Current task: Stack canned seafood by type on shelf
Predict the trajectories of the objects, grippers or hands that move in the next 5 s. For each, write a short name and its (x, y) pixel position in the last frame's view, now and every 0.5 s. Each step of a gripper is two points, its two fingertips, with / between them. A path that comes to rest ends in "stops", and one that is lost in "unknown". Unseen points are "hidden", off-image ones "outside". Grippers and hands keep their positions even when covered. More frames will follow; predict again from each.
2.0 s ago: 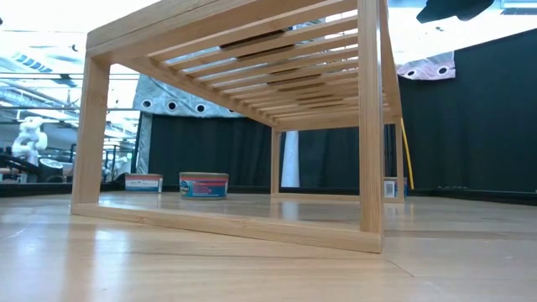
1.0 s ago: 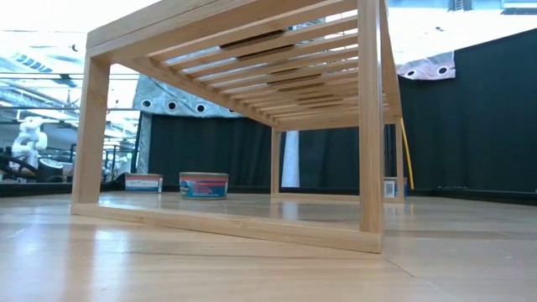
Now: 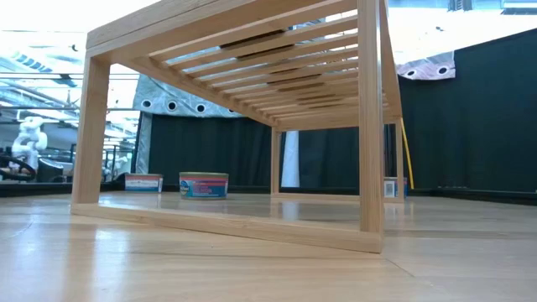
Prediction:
teal seafood can: hidden hidden hidden hidden hidden (337, 13) (337, 19) (337, 29) hidden hidden hidden
right gripper: outside outside outside outside outside (330, 18)/(339, 25) (330, 24)/(340, 34) (331, 34)/(341, 49) (331, 35)/(344, 51) (331, 36)/(346, 53) (331, 36)/(348, 54)

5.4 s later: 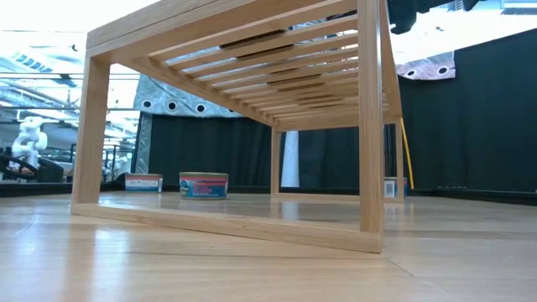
left gripper: outside outside (144, 40)/(149, 38) (151, 72)/(155, 70) (156, 94)/(159, 91) (157, 103)/(160, 99) stops
right gripper: (332, 32)/(349, 50) (361, 20)/(368, 31) (421, 58)/(411, 49) (427, 79)/(418, 73) (425, 123)/(417, 117) (418, 148)/(411, 144) (409, 155)/(405, 154) (402, 166)/(398, 162) (399, 173)/(394, 169) (396, 179)/(390, 176) (398, 180)/(392, 176)

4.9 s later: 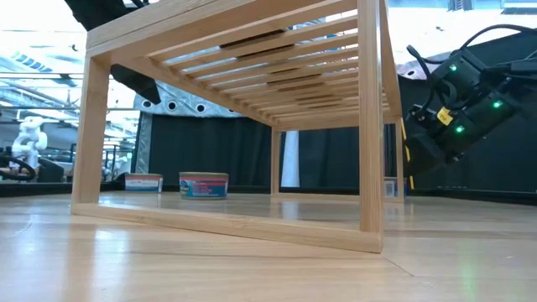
pink and blue can with barcode: (390, 188) (394, 181) stops
right gripper: (396, 180)/(390, 176) (405, 181)/(398, 174) (428, 200)/(422, 193) (431, 180)/(424, 177) (440, 178)/(418, 166) (438, 170)/(406, 162) (433, 166)/(401, 161) (424, 169)/(405, 163) (415, 171)/(409, 166) (400, 155)/(388, 152) (398, 169)/(387, 165)

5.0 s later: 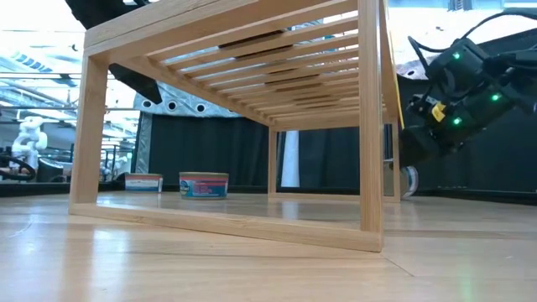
pink and blue can with barcode: (398, 179) (397, 179) (397, 179) (404, 177) (414, 175) (415, 127) (403, 21) hidden hidden hidden hidden
right gripper: (398, 169)/(387, 165) (394, 171)/(386, 166) (393, 177)/(387, 171) (395, 175)/(390, 169) (399, 169)/(394, 164) (398, 118)/(394, 112) (386, 15)/(384, 8) outside outside outside outside

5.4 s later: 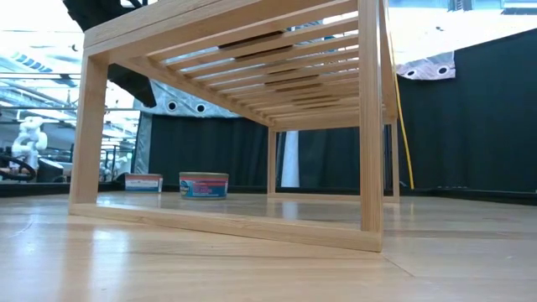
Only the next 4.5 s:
left gripper: (151, 107)/(156, 104) (150, 108)/(155, 105) (150, 109)/(155, 106) (149, 110)/(154, 106) (148, 110)/(153, 107) (154, 98)/(158, 95) (166, 113)/(170, 109) (169, 133)/(172, 127) (179, 155)/(178, 148) (175, 163)/(182, 158)

